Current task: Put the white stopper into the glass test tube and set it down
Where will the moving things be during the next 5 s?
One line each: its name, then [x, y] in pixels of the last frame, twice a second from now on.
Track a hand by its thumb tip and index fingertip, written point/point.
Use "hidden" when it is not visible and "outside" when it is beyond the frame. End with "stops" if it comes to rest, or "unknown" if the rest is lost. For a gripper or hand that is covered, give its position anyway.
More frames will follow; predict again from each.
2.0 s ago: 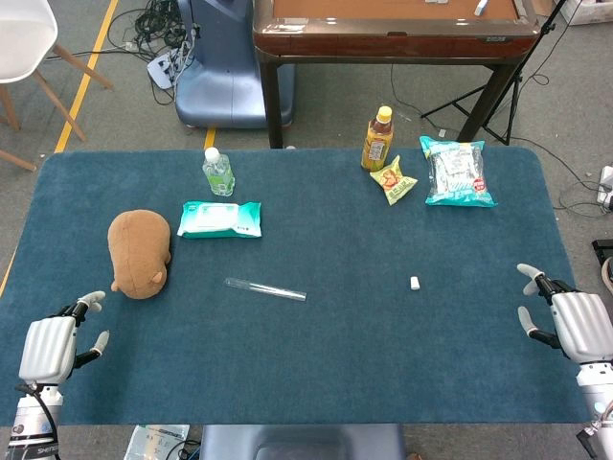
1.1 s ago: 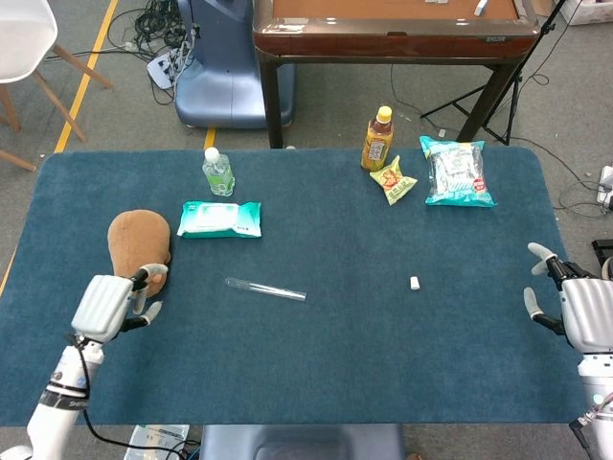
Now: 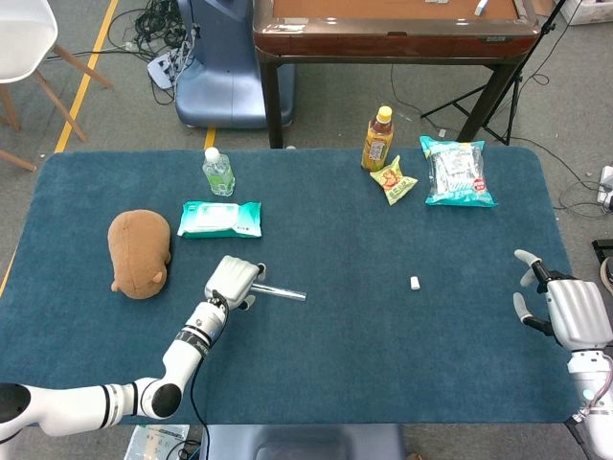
glass test tube: [265, 289] [265, 289] [265, 289] [265, 291] [265, 291] [264, 292] [257, 293] [252, 296] [250, 298] stops
left robot hand: [253, 298]/[262, 277] [262, 301]/[271, 280] [262, 299]/[269, 283] [264, 300]/[272, 285] [265, 299]/[271, 286] [264, 298]/[269, 286] [257, 299]/[261, 287] [253, 302]/[257, 290] [251, 305]/[255, 293] stops
right robot hand: [516, 294]/[515, 252] [521, 298]/[520, 256] [527, 300]/[527, 259] [530, 301]/[530, 260] [533, 303]/[534, 260] [525, 303]/[525, 263] [485, 309]/[474, 278] [458, 312]/[444, 288] [441, 312]/[427, 290] [431, 307]/[417, 286] [427, 298]/[412, 277]

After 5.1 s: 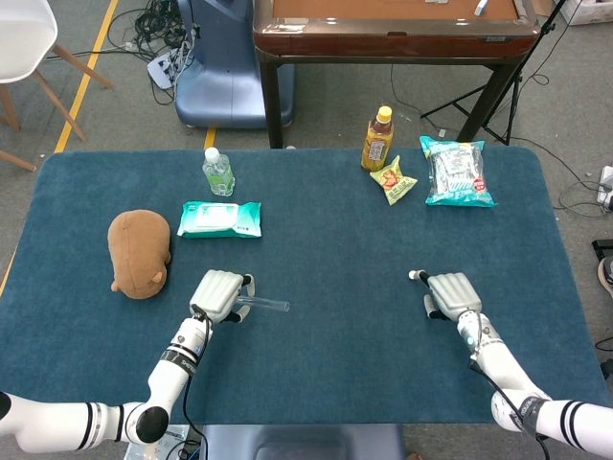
glass test tube: [246, 300] [245, 299] [245, 299] [246, 301] [248, 301] [247, 301] [246, 300] [244, 299] [248, 296] [264, 299] [277, 304]
white stopper: [413, 275] [414, 274] [414, 274] [414, 274] [414, 274] [414, 274] [414, 274] [415, 274] [399, 273] [367, 279] [343, 292]
left robot hand: [248, 307]/[252, 295] [247, 306]/[251, 294] [247, 306]/[251, 294] [249, 307]/[252, 295] [250, 307]/[253, 295] [249, 306]/[253, 295] [247, 306]/[251, 294] [247, 305]/[250, 293] [251, 303]/[255, 291] [269, 306]/[272, 293] [282, 310]/[286, 298]
right robot hand: [426, 296]/[411, 275] [428, 292]/[412, 275] [425, 286]/[425, 265] [421, 281]/[424, 265] [417, 280]/[420, 266] [414, 279]/[418, 268] [412, 278]/[416, 268] [412, 278]/[416, 268] [397, 277]/[402, 268] [368, 285]/[371, 273] [345, 299]/[347, 286]

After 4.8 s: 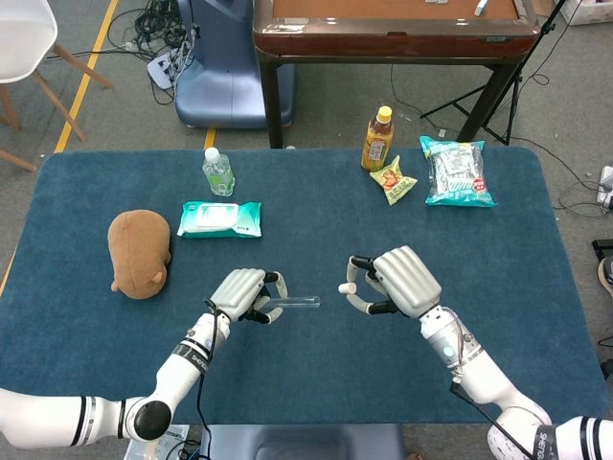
glass test tube: [276, 303] [280, 305] [285, 306] [286, 306] [286, 306] [285, 305] [284, 305] [287, 302] [277, 295] [282, 293] [285, 292]
white stopper: [347, 288] [338, 297] [335, 299] [333, 300] [329, 301] [328, 301] [328, 302] [331, 306] [319, 301] [322, 303] [324, 303]
left robot hand: [281, 310]/[284, 296] [285, 311]/[288, 299] [290, 311]/[293, 300] [292, 311]/[296, 300] [294, 311]/[298, 300] [292, 310]/[295, 299] [290, 310]/[293, 299] [286, 309]/[289, 297] [275, 301]/[278, 288] [281, 300]/[286, 282] [277, 294]/[286, 262]
right robot hand: [349, 295]/[351, 282] [340, 303]/[342, 290] [337, 306]/[338, 292] [334, 306]/[336, 293] [330, 307]/[332, 294] [329, 308]/[331, 294] [329, 309]/[331, 295] [329, 313]/[310, 264] [374, 293]/[362, 234] [396, 291]/[388, 231] [421, 289]/[416, 230]

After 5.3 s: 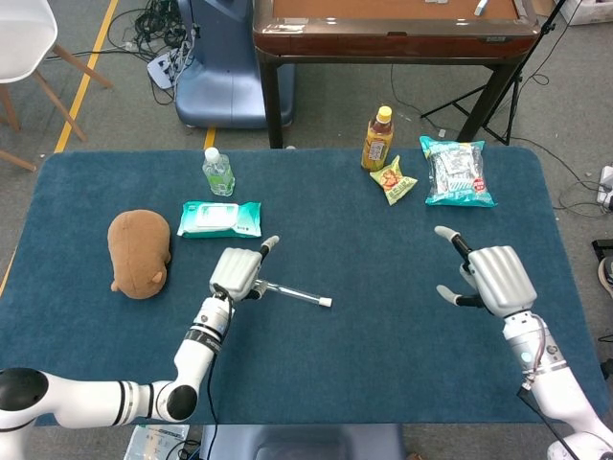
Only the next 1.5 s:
left robot hand: [265, 285]/[278, 238] [173, 283]/[176, 244] [116, 309]/[115, 275] [107, 318]/[104, 285]
right robot hand: [439, 287]/[436, 229] [482, 297]/[485, 245] [500, 308]/[506, 257] [502, 313]/[507, 264]

